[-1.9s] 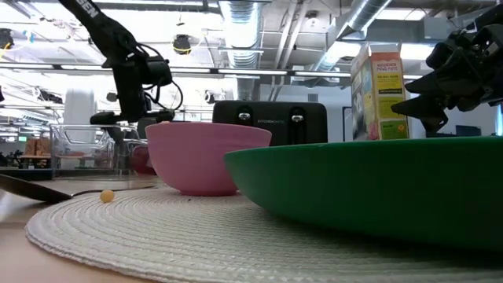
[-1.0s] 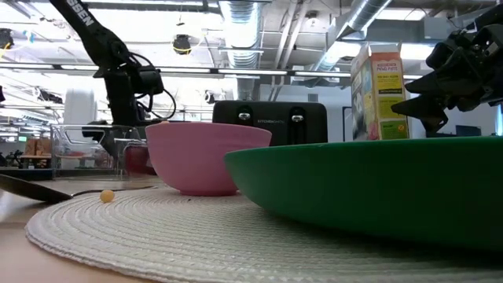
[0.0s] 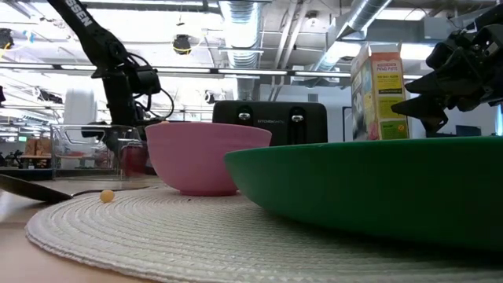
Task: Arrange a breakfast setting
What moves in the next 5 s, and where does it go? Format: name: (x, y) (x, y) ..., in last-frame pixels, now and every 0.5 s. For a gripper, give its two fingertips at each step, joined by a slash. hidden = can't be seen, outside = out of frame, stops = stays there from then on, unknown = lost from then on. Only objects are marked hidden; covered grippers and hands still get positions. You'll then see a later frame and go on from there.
red apple: (135, 160) (138, 133) (159, 92) (200, 42) (241, 7) (277, 6) (337, 25) (382, 77) (401, 97) (392, 129) (418, 144)
robot's left gripper: (122, 159)/(144, 157) (122, 139)/(144, 135) (151, 95)/(168, 82) (199, 53)/(207, 29) (239, 19)/outside (277, 30)/outside (333, 48)/outside (377, 104)/(395, 40) (388, 121)/(411, 59) (372, 143)/(399, 91) (370, 146)/(400, 88)

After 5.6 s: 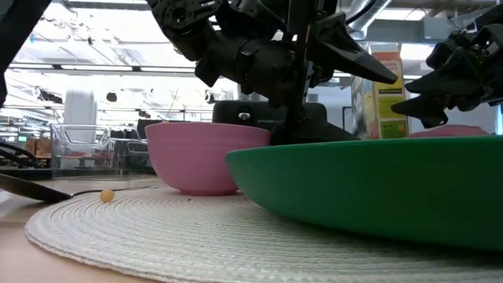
red apple: (449, 163) (444, 163) (439, 164) stops
robot's left gripper: (369, 146)/(397, 84) (386, 117)/(414, 49) (340, 24)/outside outside outside (128, 35)/outside (132, 74)/(105, 45) (133, 85)/(110, 61) stops

